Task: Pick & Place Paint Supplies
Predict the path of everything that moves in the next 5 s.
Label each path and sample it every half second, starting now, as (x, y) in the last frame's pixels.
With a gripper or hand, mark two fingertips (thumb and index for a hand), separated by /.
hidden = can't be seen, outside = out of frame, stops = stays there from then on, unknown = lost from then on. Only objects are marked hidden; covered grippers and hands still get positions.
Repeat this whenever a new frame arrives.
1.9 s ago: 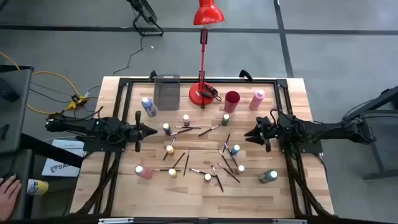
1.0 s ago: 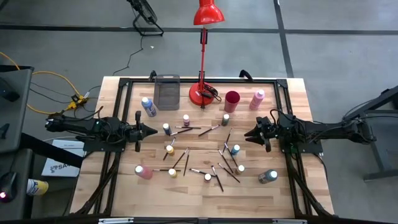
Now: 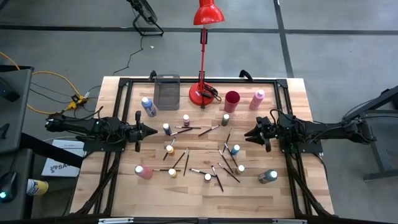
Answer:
robot's left gripper: (158, 133)/(158, 134) (158, 133)/(158, 133) (158, 132)/(158, 132) (158, 131)/(158, 132) (161, 129)/(161, 135) (164, 124)/(165, 130) (162, 119)/(165, 130) (164, 121)/(167, 130) (166, 122)/(169, 131) (167, 123)/(169, 130) (171, 121)/(172, 125)

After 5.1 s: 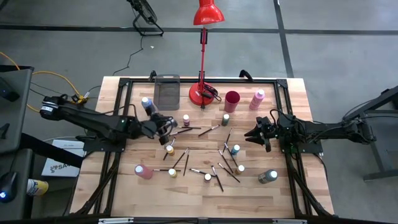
small dark blue paint bottle: (169, 126) (164, 91) (162, 88) (161, 85) hidden hidden hidden hidden (159, 82) hidden (160, 82)
robot's left gripper: (172, 117)/(174, 121) (162, 85)/(165, 88) (161, 78)/(165, 80) (159, 77)/(163, 78) (159, 76)/(162, 77) (157, 76)/(162, 77) (158, 77)/(163, 78) (155, 73)/(164, 76) (175, 78)/(179, 87) (186, 104)/(184, 114) (188, 113)/(186, 123)

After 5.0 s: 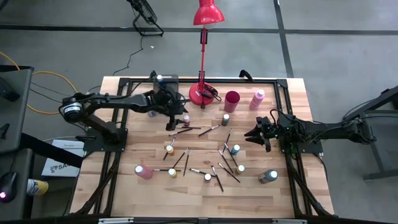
small pink paint bottle: (187, 121) (187, 121) (187, 120) (182, 93) hidden hidden hidden hidden hidden hidden hidden
robot's left gripper: (188, 113)/(186, 123) (188, 114)/(186, 123) (188, 116)/(188, 120) (186, 90)/(187, 94) (169, 73)/(172, 76) (169, 74)/(173, 76) (166, 73)/(170, 75) (166, 75)/(170, 77) (165, 74)/(169, 75) stops

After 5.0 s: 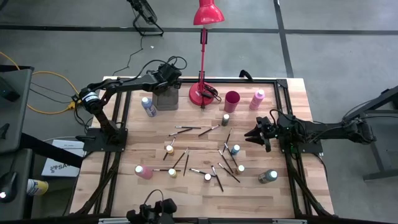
robot's left gripper: (162, 74)/(168, 76) (171, 68)/(176, 71) (179, 82)/(182, 87) (162, 111)/(163, 117) (166, 129)/(163, 135) (171, 139)/(165, 150) (171, 141)/(165, 151) (172, 141)/(167, 152) stops

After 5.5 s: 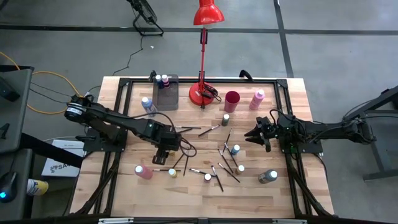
small orange-yellow paint bottle: (171, 150) (171, 150) (172, 147) (174, 131) (174, 113) (171, 88) hidden hidden hidden hidden (171, 81)
thin black paintbrush: (188, 128) (189, 125) (189, 123) (189, 120) stops
human hand: outside outside outside outside outside outside (167, 206)/(153, 206) (167, 196)/(155, 197) (166, 194)/(155, 195) (164, 195)/(153, 197) (161, 207)/(149, 210)
robot's left gripper: (171, 145)/(169, 154) (171, 144)/(169, 151) (171, 145)/(170, 150) (172, 142)/(171, 147) (171, 107)/(173, 112) (166, 83)/(169, 86) (170, 79)/(173, 82) (170, 78)/(173, 80) (169, 78)/(173, 80) (167, 75)/(174, 80) (169, 72)/(174, 80)

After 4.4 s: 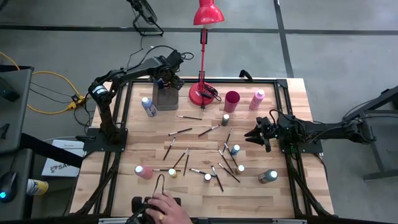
human hand: (165, 192)/(154, 194) (161, 207)/(149, 210) outside outside outside outside outside outside outside outside outside
robot's left gripper: (168, 76)/(173, 81) (168, 69)/(174, 76) (166, 98)/(167, 108) (171, 135)/(168, 146) (175, 161)/(170, 170) (170, 162)/(166, 172) (174, 166)/(169, 176) stops

